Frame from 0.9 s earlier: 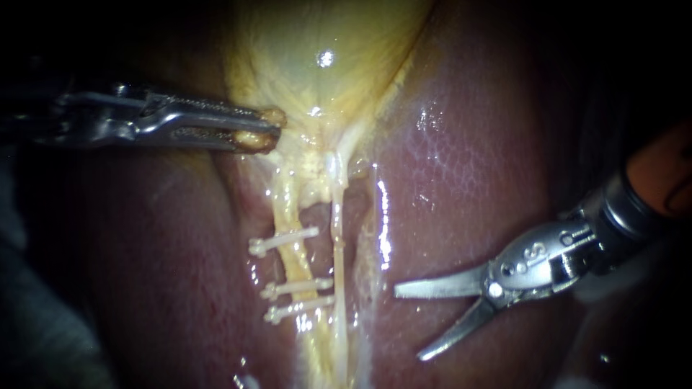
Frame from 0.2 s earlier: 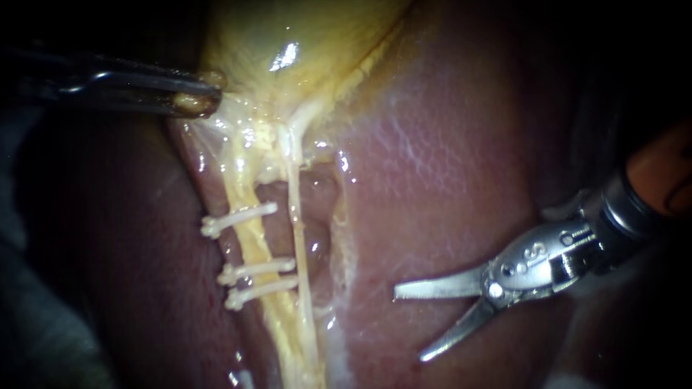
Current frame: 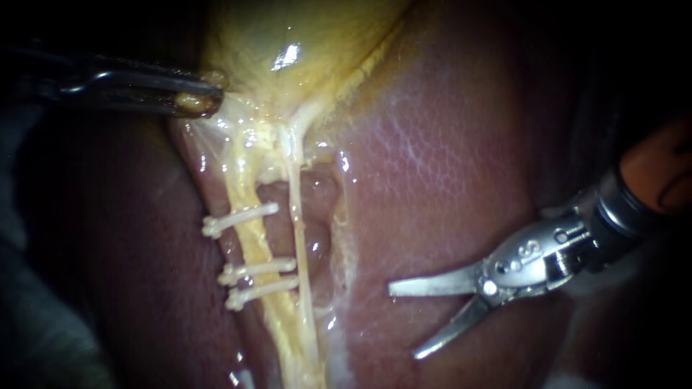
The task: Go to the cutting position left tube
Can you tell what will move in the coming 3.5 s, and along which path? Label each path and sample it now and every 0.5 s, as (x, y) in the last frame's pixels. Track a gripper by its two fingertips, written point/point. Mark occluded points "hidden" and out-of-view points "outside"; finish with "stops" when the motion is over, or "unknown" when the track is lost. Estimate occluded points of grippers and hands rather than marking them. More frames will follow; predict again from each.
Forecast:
right gripper: (389, 289)/(414, 356) (321, 258)/(330, 326) (277, 236)/(287, 293) (268, 238)/(271, 291) (262, 240)/(259, 291) (255, 241)/(246, 291) (232, 243)/(229, 292) (189, 241)/(202, 292)

